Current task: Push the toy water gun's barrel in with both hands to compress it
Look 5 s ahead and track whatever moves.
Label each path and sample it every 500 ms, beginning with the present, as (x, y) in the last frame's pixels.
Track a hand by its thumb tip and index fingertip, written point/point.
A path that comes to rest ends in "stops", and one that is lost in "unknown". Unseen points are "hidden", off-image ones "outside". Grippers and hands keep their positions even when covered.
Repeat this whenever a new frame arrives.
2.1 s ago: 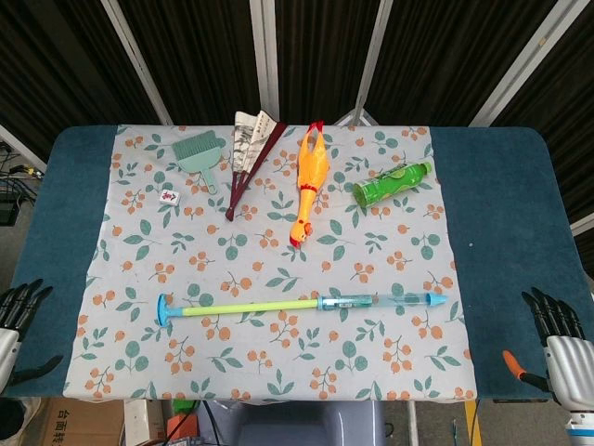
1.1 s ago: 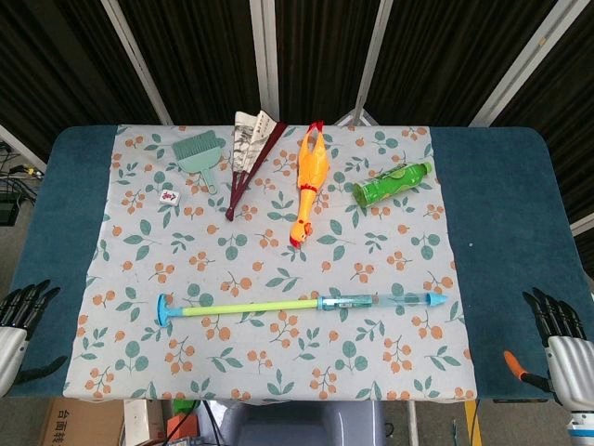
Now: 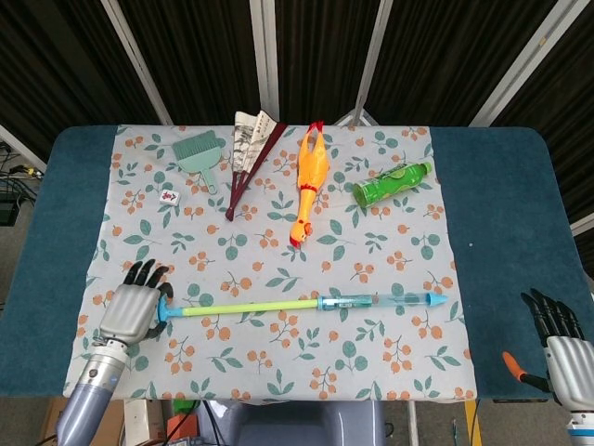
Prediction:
left robot hand: (165, 321)/(171, 296) (182, 320)/(186, 300) (179, 319)/(182, 303) (181, 319)/(184, 305) (180, 317)/(182, 304) (182, 311)/(184, 298) stops
right robot hand: (504, 353)/(521, 294) (503, 353)/(520, 295) (502, 354)/(519, 295) (502, 354)/(519, 295) (501, 353)/(518, 294) (486, 345)/(499, 285) (451, 332)/(456, 274) (430, 326)/(427, 279) (431, 325)/(426, 291) (435, 321)/(435, 295) (437, 320)/(438, 299)

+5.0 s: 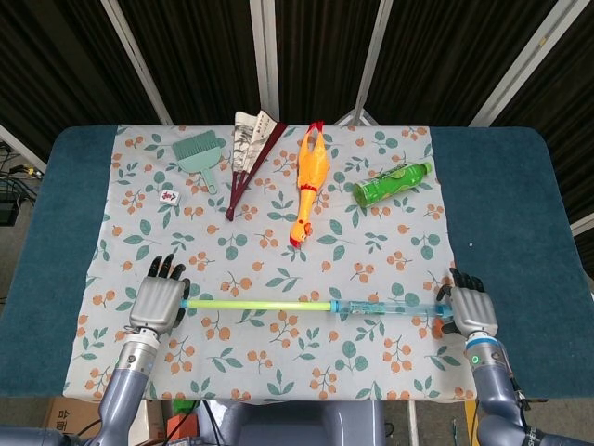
blue and green toy water gun: (314, 306) (316, 308) (314, 305) (309, 299) (301, 296) (298, 296) (303, 297) (311, 299) stops
left robot hand: (183, 309)/(186, 297) (186, 310)/(187, 298) (187, 310)/(189, 298) (191, 305)/(195, 292) (192, 299)/(195, 287) (202, 300)/(205, 288) (220, 303)/(222, 291) (232, 307)/(235, 295) (238, 308)/(240, 296) (238, 313)/(245, 282) (217, 315)/(228, 258)
right robot hand: (437, 320)/(438, 299) (440, 321)/(443, 306) (439, 312)/(440, 295) (427, 307)/(427, 292) (411, 307)/(411, 291) (392, 306)/(391, 290) (387, 304)/(386, 289) (387, 304)/(386, 289) (386, 305)/(385, 290) (387, 305)/(386, 272) (400, 305)/(399, 253)

